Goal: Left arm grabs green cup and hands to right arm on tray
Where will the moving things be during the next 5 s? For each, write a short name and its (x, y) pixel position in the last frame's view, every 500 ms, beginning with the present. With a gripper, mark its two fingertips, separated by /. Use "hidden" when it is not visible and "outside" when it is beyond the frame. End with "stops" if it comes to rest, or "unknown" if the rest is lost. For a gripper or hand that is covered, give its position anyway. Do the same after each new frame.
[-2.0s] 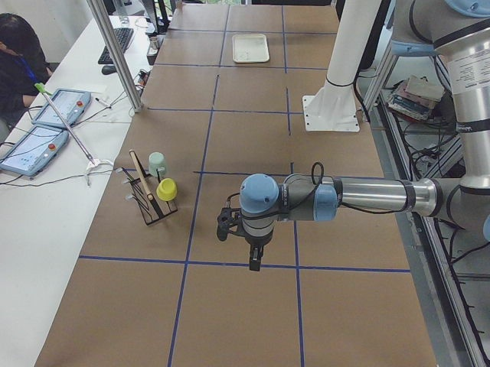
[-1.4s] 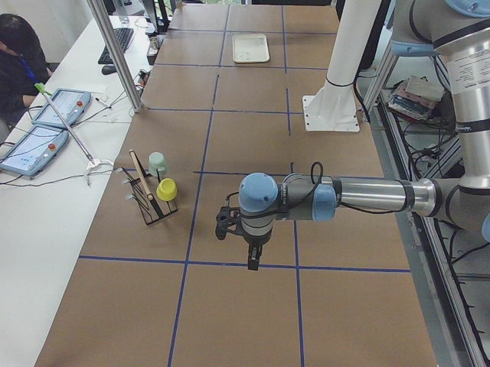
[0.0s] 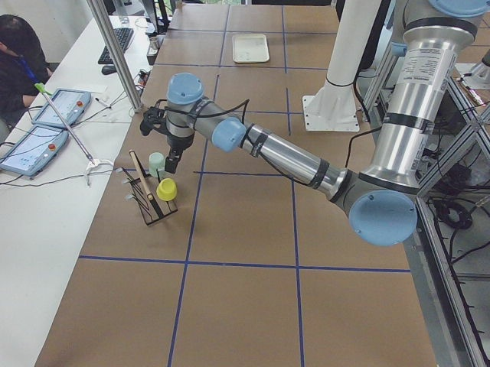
pale green cup: (157, 164) (157, 164) (157, 164) (157, 164) (157, 164) (156, 163) (155, 161) (153, 157) (154, 149) (167, 137) (179, 125)
robot's left gripper: (173, 173)/(183, 152) (163, 153)/(171, 135) (152, 160)/(159, 143) (154, 164)/(160, 148) (155, 168)/(161, 153) (155, 167)/(161, 154) (154, 165)/(159, 154) (152, 160)/(157, 149) (153, 151)/(157, 138) (164, 142)/(166, 127) (180, 131)/(179, 116)
robot's right gripper: (260, 4)/outside (260, 4)/outside (260, 4)/outside (260, 4)/outside (260, 4)/outside (260, 4)/outside (260, 4)/outside (260, 4)/outside (260, 4)/outside (254, 5)/(254, 1) (245, 14)/(246, 13)

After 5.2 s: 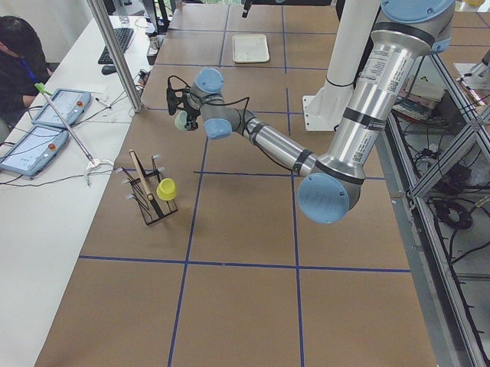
pale green cup: (184, 121) hidden hidden (253, 71) (256, 67) (261, 60) (265, 54) stops
robot's left gripper: (187, 127)/(185, 112) (212, 115)/(209, 100) (234, 100)/(231, 85) (251, 88)/(248, 74) (258, 78)/(254, 63) (265, 70)/(260, 57) (266, 68)/(260, 54) stops
robot's right gripper: (243, 20)/(244, 19) (244, 30)/(245, 34) (252, 32)/(252, 42) (266, 36)/(265, 51) (268, 34)/(267, 51) (266, 33)/(265, 51) (264, 35)/(263, 53) (262, 37)/(261, 55) (260, 42)/(261, 56) (259, 49)/(260, 54) (259, 51)/(259, 52)

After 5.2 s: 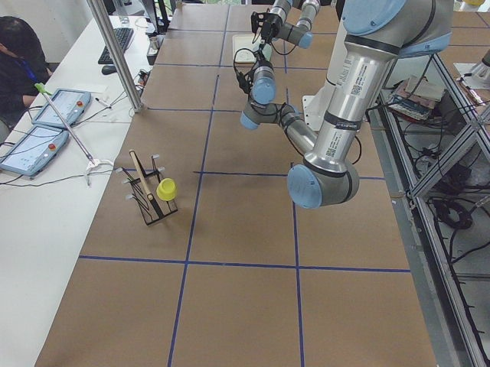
pale green cup: (264, 54) (261, 56) (253, 60) (240, 61) (235, 38) (234, 25) (239, 21) (242, 27) (245, 35) (247, 41) (247, 43)
robot's left gripper: (267, 67)/(260, 51) (255, 76)/(247, 57) (230, 99)/(223, 80) (209, 126)/(205, 107) (187, 154)/(190, 134) (182, 200)/(193, 179) (209, 252)/(218, 225) (226, 269)/(232, 240) stops
robot's right gripper: (259, 51)/(259, 52) (260, 50)/(260, 51) (251, 58)/(251, 58) (237, 66)/(237, 66) (233, 47)/(233, 46) (235, 27)/(235, 27) (239, 26)/(239, 26) (242, 31)/(242, 31) (246, 43)/(246, 42) (247, 49)/(247, 48) (249, 49)/(248, 44)

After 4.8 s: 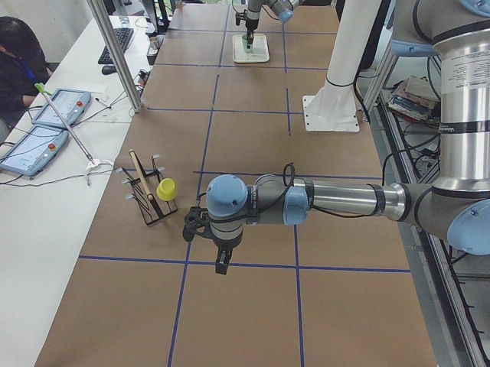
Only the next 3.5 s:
robot's right gripper: (248, 50)/(247, 48) (247, 40)/(246, 33) (251, 12)/(247, 5) (260, 6)/outside stops

